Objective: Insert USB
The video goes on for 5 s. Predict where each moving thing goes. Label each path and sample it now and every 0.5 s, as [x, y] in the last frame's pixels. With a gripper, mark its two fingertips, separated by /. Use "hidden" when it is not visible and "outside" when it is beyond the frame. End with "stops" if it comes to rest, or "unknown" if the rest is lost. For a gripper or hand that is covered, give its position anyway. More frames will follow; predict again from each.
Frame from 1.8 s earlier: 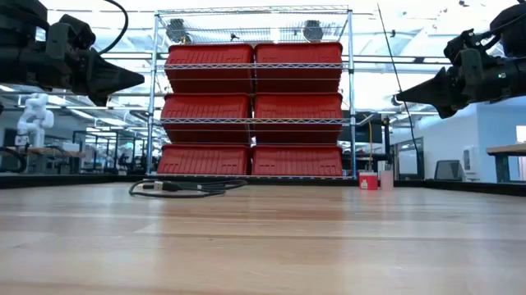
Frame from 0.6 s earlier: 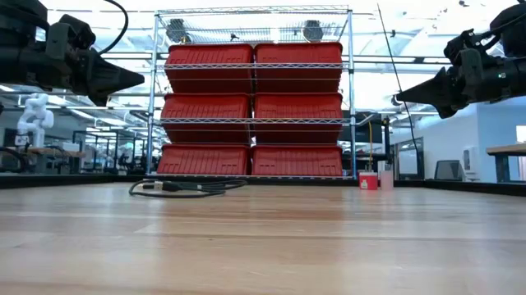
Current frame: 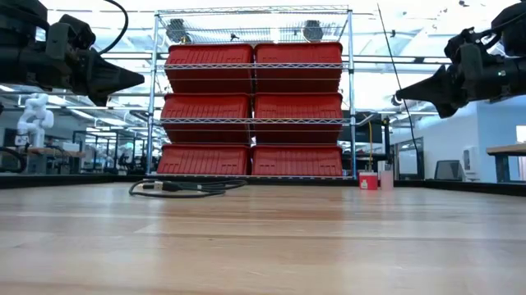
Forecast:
robot's right gripper: [395, 97]/[395, 97] [396, 62]/[396, 62] [389, 84]/[389, 84] [376, 101]/[381, 104] [368, 139]/[378, 140] [352, 161]/[362, 159] [378, 152]/[390, 150] [375, 155]/[390, 155] [353, 158]/[364, 157] [360, 184]/[369, 182] [350, 171]/[353, 173]

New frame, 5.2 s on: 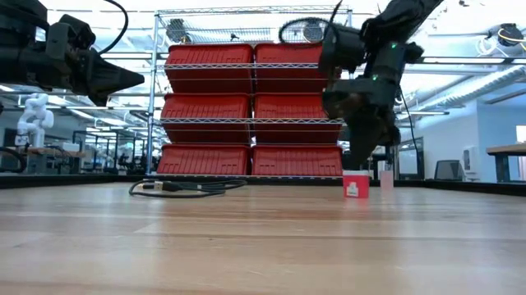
red USB wall charger: [356, 184] [347, 182] [341, 181] [340, 182] [340, 183] [317, 183] [280, 182] [242, 181] [235, 181] [228, 181] [228, 181]
robot's right gripper: [358, 171]/[360, 173] [353, 157]/[353, 159] [348, 170]/[349, 171] [334, 162]/[336, 166] [353, 168]/[357, 167] [342, 188]/[346, 187] [321, 164]/[321, 165] [275, 145]/[283, 150] [232, 173]/[246, 173] [225, 172]/[239, 174] [222, 170]/[234, 171]

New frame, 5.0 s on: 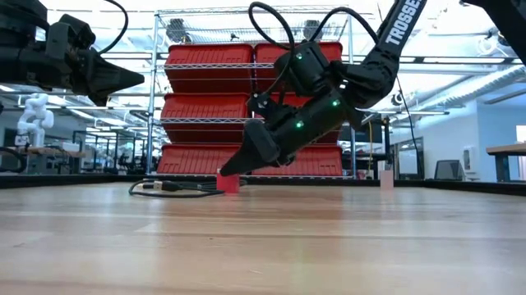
red USB wall charger: [228, 181] [227, 181] [217, 175] [155, 179] [155, 180] [156, 180] [166, 149] [281, 134] [303, 164] [317, 185] [319, 188]
robot's left gripper: [143, 84]/[143, 83] [143, 83]/[143, 83] [143, 83]/[143, 83] [143, 83]/[143, 83] [143, 83]/[143, 83] [143, 83]/[143, 83] [143, 83]/[143, 83] [143, 83]/[143, 83] [143, 80]/[143, 80] [138, 67]/[134, 63] [136, 54]/[129, 49]
robot's right gripper: [222, 170]/[234, 171] [232, 172]/[236, 172] [320, 138]/[320, 138] [246, 123]/[250, 125] [167, 149]/[184, 152] [143, 183]/[164, 184] [167, 147]/[175, 148] [294, 139]/[294, 138] [317, 181]/[318, 190] [309, 165]/[315, 190] [373, 109]/[367, 132]

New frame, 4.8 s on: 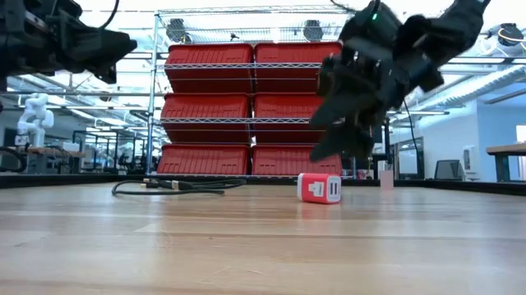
red USB wall charger: [319, 188] [319, 188] [319, 188] [319, 188] [319, 188] [318, 188] [318, 188] [317, 188] [317, 188] [317, 188] [317, 174]
white power strip: hidden hidden hidden hidden hidden hidden [398, 191] [405, 191] [418, 192] [431, 193] [435, 194]
robot's left gripper: [136, 47]/[129, 41] [128, 50]/[128, 50] [155, 61]/[154, 61] [160, 83]/[159, 83] [158, 81]/[157, 81] [159, 83]/[158, 83] stops
robot's right gripper: [312, 121]/[313, 153] [502, 119]/[500, 121] outside outside outside [496, 189]/[496, 189] [352, 185]/[352, 185] [325, 167]/[325, 167] [313, 141]/[313, 141] [311, 166]/[325, 173] [320, 191]/[329, 193]

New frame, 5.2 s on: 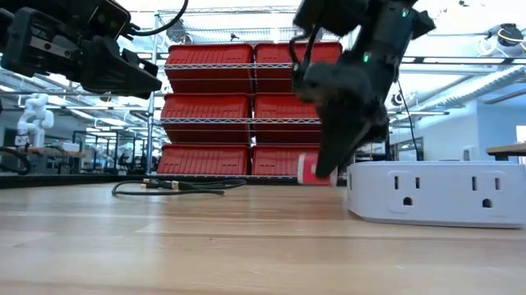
red USB wall charger: [317, 169] [429, 85] [483, 113] [378, 123] [278, 135] [293, 171] [297, 187] [296, 188] [296, 188] [298, 189] [301, 189]
white power strip: [437, 194] [449, 194] [449, 194] [454, 194] [459, 194] [460, 194] [466, 195] [469, 195] [475, 195] [481, 195] [483, 195]
robot's left gripper: [158, 86]/[157, 86] [157, 90]/[156, 89] [157, 90]/[156, 90] [156, 101]/[155, 100] [172, 134]/[171, 134] [170, 133]/[169, 133] [169, 133]/[168, 133] [173, 125]/[173, 125] [255, 126]/[250, 129] [293, 173]/[273, 184] [306, 169]/[284, 179]
robot's right gripper: [321, 168]/[327, 171] [446, 80]/[445, 89] [510, 104]/[502, 113] [403, 131]/[398, 137] [282, 135]/[288, 144] [305, 182]/[312, 193] [296, 159]/[307, 180] [339, 144]/[335, 148] [429, 111]/[428, 111] [441, 125]/[440, 126] [439, 124]/[438, 124]

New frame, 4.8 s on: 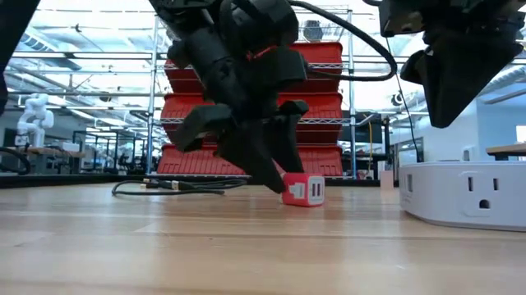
red USB wall charger: [302, 189] [301, 189] [298, 189] [324, 84] [335, 2] hidden hidden hidden hidden hidden hidden
white power strip: [482, 195] [483, 195] [493, 195] [495, 195] [500, 195] [508, 194] [515, 193] [519, 192] stops
robot's left gripper: [299, 180]/[278, 190] [305, 168]/[284, 177] [304, 196]/[286, 205] [335, 116]/[327, 119] outside outside outside outside outside outside outside
robot's right gripper: [438, 124]/[437, 124] [439, 124]/[438, 124] [435, 123]/[434, 123] [411, 88]/[411, 88] [381, 31]/[381, 31] outside outside outside outside outside outside

